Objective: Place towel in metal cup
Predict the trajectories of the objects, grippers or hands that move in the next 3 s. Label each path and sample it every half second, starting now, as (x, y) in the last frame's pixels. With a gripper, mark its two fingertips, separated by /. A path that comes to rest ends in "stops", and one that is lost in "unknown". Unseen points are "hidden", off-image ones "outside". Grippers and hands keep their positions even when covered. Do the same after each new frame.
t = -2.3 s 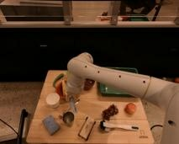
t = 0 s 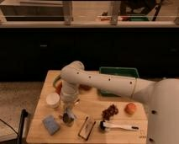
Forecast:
small blue-gray towel: (70, 114) (70, 115) (68, 116) (67, 117) stops
robot's right gripper: (67, 110)/(66, 110) (67, 111)/(65, 111) (65, 112)/(64, 113) (64, 112)/(61, 113) (71, 111)/(55, 114) (75, 110)/(54, 113) (75, 109)/(55, 113)

